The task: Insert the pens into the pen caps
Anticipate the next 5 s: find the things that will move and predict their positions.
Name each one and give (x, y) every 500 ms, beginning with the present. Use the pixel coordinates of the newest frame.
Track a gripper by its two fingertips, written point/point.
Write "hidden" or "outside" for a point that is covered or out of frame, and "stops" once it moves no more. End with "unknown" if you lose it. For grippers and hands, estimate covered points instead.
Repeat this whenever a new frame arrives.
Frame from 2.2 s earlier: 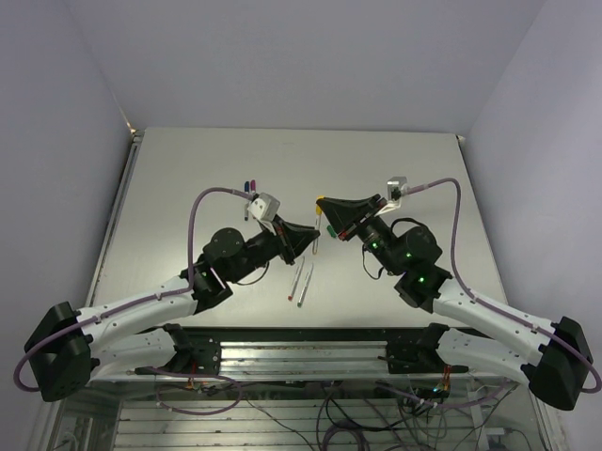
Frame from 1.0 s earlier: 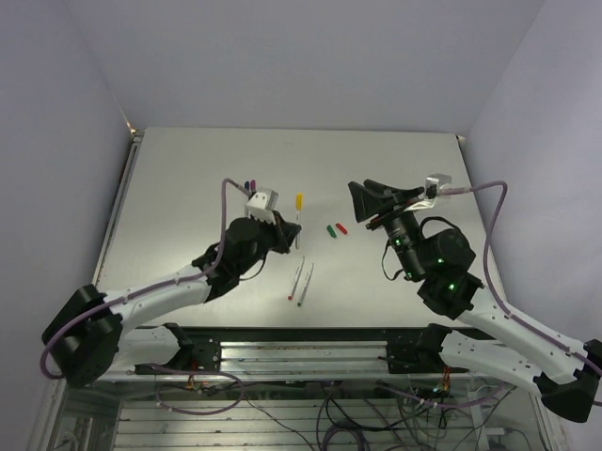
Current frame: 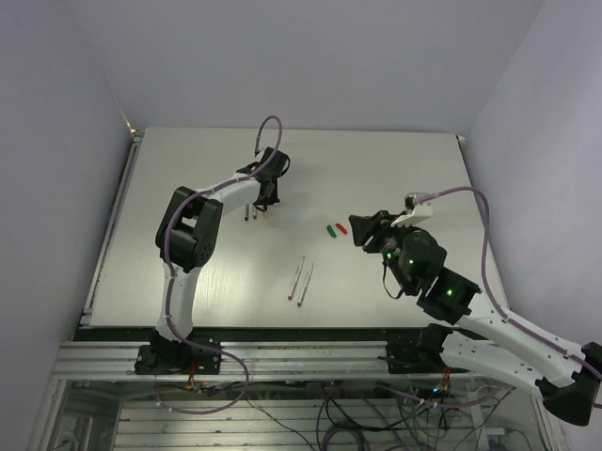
robot's left gripper: (266, 203)/(266, 203) (263, 202)/(264, 202) (261, 201)/(265, 201) (262, 183)/(267, 183) (272, 213)/(277, 214) (281, 252)/(296, 257) (284, 269)/(298, 275) (285, 275)/(300, 282) (284, 280)/(298, 287) (291, 279)/(302, 285) (295, 284)/(295, 284)
robot's right gripper: (352, 215)/(364, 216) (346, 217)/(358, 217) (344, 219)/(355, 219) (346, 215)/(360, 216) (361, 206)/(376, 210) (368, 217)/(379, 221) (368, 222)/(378, 226) (366, 224)/(375, 228) stops

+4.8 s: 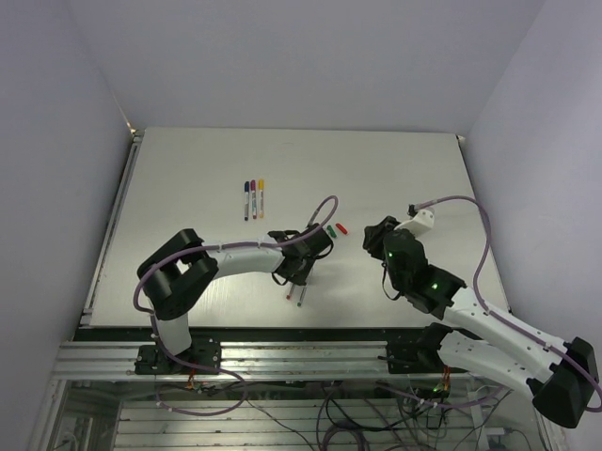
white pen with red end: (296, 279) (293, 273) (290, 267) (287, 265) (288, 264) (289, 264) (290, 265) (289, 265) (290, 264) (305, 256) (317, 248)
red pen cap: (341, 228) (341, 228) (341, 228) (341, 228) (341, 228) (341, 228) (341, 228) hidden hidden (344, 188) (342, 191)
robot's left gripper: (294, 282)/(297, 284) (296, 283)/(296, 283) (291, 275)/(291, 275) (288, 267)/(288, 267) (288, 265)/(288, 265) (289, 265)/(289, 265) (289, 267)/(289, 267) (288, 266)/(288, 266) (288, 266)/(288, 266) (306, 258)/(306, 258) (327, 246)/(327, 246)
robot's right gripper: (368, 227)/(377, 231) (369, 229)/(377, 232) (369, 213)/(377, 215) (350, 226)/(359, 224) (339, 222)/(347, 220) (338, 225)/(346, 223) (337, 229)/(344, 226) (337, 226)/(340, 225) (337, 224)/(340, 224) (342, 186)/(345, 185) (348, 193)/(351, 192)

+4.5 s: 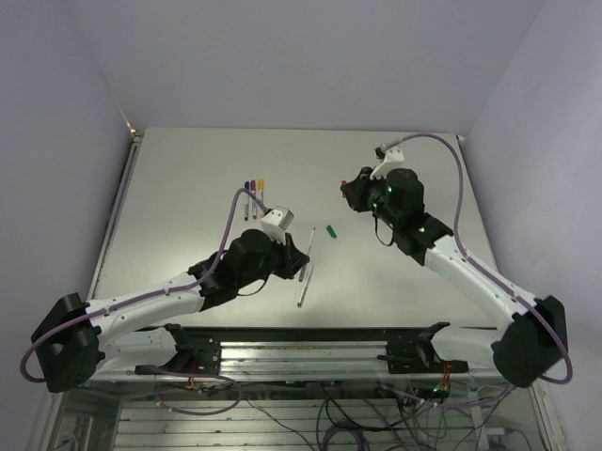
white pen with red end: (308, 255) (317, 247) (327, 240) (330, 236) (329, 237) (324, 243) (324, 242) (323, 241) (323, 240) (320, 240) (317, 242)
red pen cap: (344, 189) (342, 192) (340, 194) (335, 199) (333, 201) (332, 199) (331, 199) (330, 200) (329, 201) (325, 208) (317, 218)
robot's left gripper: (307, 257)/(307, 257) (328, 246)/(328, 246) (331, 241)/(331, 241) (330, 241)/(330, 241) (329, 242)/(329, 242) (324, 246)/(324, 246) (323, 245)/(323, 245) (323, 244)/(323, 244) (322, 243)/(322, 243) (321, 242)/(321, 242) (317, 243)/(317, 243)
robot's right gripper: (343, 186)/(345, 186) (348, 193)/(351, 193) (343, 191)/(345, 190) (335, 196)/(337, 195) (333, 197)/(335, 196) (332, 196)/(334, 195) (332, 196)/(334, 195) (330, 197)/(332, 196) (330, 197)/(332, 196) (328, 200)/(330, 198) (314, 217)/(316, 215)

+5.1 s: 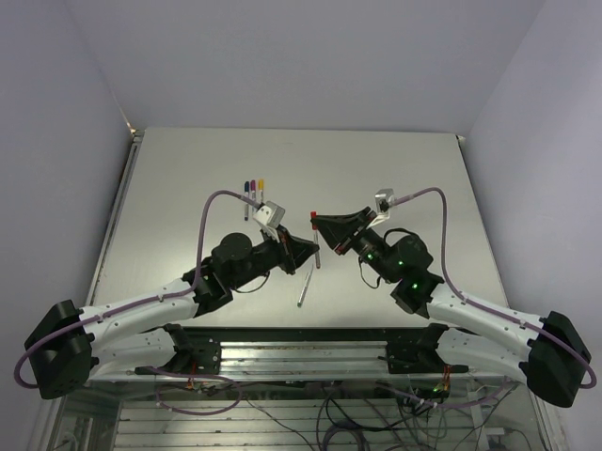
white pen with red end: (316, 243) (310, 246) (304, 226) (291, 207) (282, 200) (276, 199) (268, 200) stops
red pen cap: (313, 221) (311, 223) (302, 203) (289, 183) hidden hidden hidden hidden hidden hidden hidden
robot's left gripper: (317, 244)/(317, 244) (310, 245)/(310, 245) (302, 230)/(302, 230) (293, 213)/(293, 213) (279, 197)/(279, 197) (280, 197)/(280, 197) (266, 200)/(268, 201) (267, 201)/(270, 201) (268, 195)/(272, 195) (265, 204)/(270, 205) (292, 253)/(301, 257)
robot's right gripper: (313, 219)/(314, 217) (311, 223)/(314, 222) (304, 236)/(304, 236) (315, 233)/(316, 233) (347, 226)/(364, 227) (349, 227)/(370, 229) (345, 230)/(365, 231) (342, 230)/(361, 231) (340, 227)/(365, 228) (358, 209)/(388, 216) (357, 217)/(385, 224)

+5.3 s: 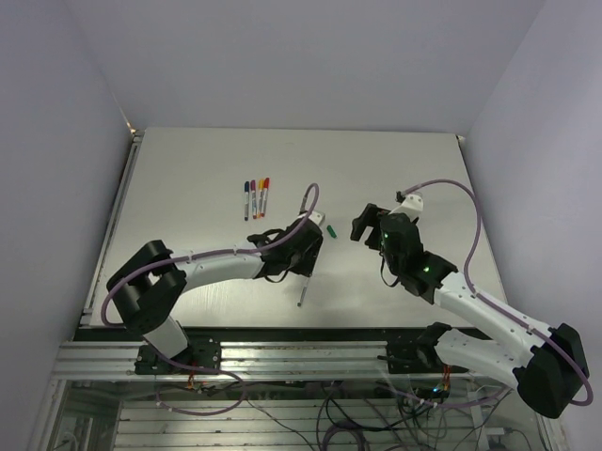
white pen with green end: (306, 286) (306, 286) (304, 285) (303, 284) (301, 274) (292, 266) (285, 268) (288, 269) (289, 269) (293, 264) (302, 254)
green pen cap: (331, 231) (331, 231) (331, 231) (331, 231) (331, 231) (331, 231) (331, 231) hidden (331, 231) (335, 222) (343, 201)
robot's left gripper: (298, 261)/(312, 267) (300, 276)/(314, 284) (297, 284)/(307, 290) (304, 288)/(304, 288) (300, 285)/(300, 285) (283, 276)/(283, 276) (287, 269)/(287, 269) (289, 270)/(289, 270) (289, 271)/(289, 271) (289, 271)/(289, 271) (293, 267)/(293, 267)
robot's right gripper: (355, 220)/(382, 226) (353, 222)/(378, 228) (354, 222)/(379, 229) (356, 222)/(381, 229) (351, 221)/(378, 225) (329, 222)/(355, 220) (332, 228)/(346, 226) (327, 227)/(339, 224) (328, 231)/(337, 229) (329, 228)/(330, 228) (332, 211)/(334, 211)

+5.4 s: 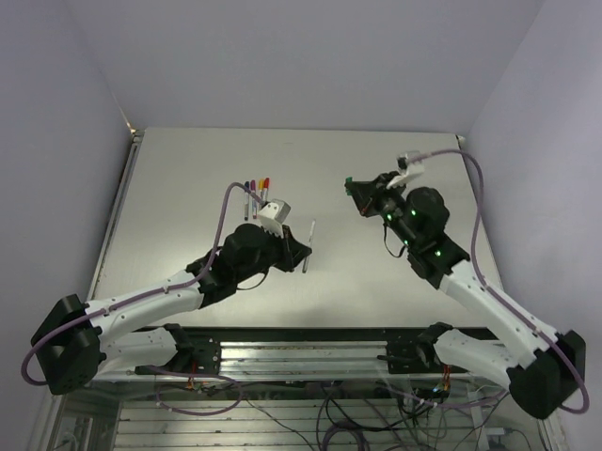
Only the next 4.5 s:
white pen with green end: (309, 246) (332, 235) (336, 232) (337, 230) (336, 231) stops
green pen cap: (349, 186) (356, 190) (349, 192) (343, 196) stops
robot's left gripper: (310, 250)/(310, 250) (335, 239)/(335, 239) (338, 234)/(338, 234) (338, 236)/(338, 236) (338, 237)/(338, 237) (337, 237)/(337, 237) stops
robot's right gripper: (349, 182)/(350, 182) (360, 184)/(361, 183) (348, 190)/(349, 189) (344, 193)/(345, 192) (342, 193)/(343, 192) stops

